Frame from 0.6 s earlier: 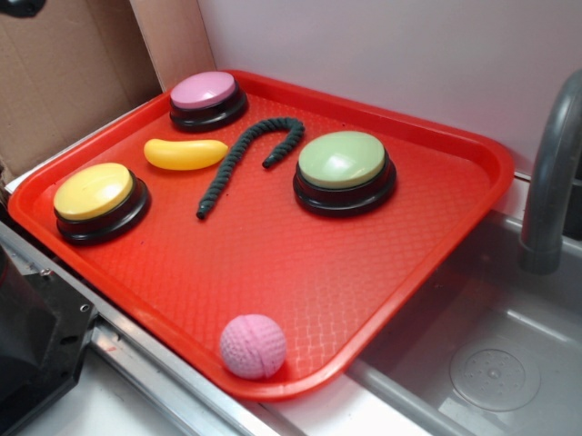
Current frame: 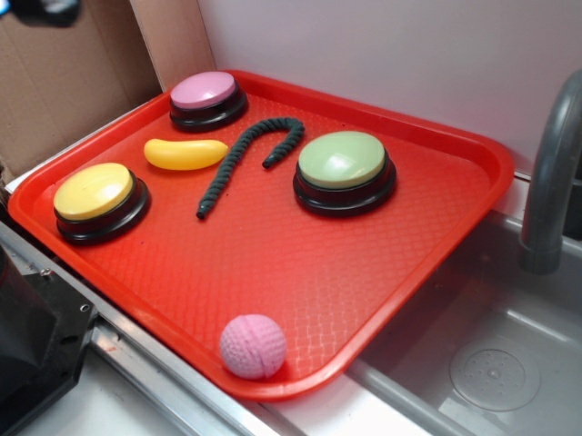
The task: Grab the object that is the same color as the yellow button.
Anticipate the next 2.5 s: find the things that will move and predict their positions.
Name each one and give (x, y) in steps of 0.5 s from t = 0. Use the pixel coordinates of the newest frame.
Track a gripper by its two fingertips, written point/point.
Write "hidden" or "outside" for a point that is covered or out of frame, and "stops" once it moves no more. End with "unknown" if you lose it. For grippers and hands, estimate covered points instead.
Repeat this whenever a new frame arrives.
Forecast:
robot's right gripper: (3, 11)/(60, 20) (87, 61)/(168, 46) (129, 121)/(194, 102) (153, 152)/(211, 132) (165, 158)/(212, 138) (161, 150)/(199, 139)

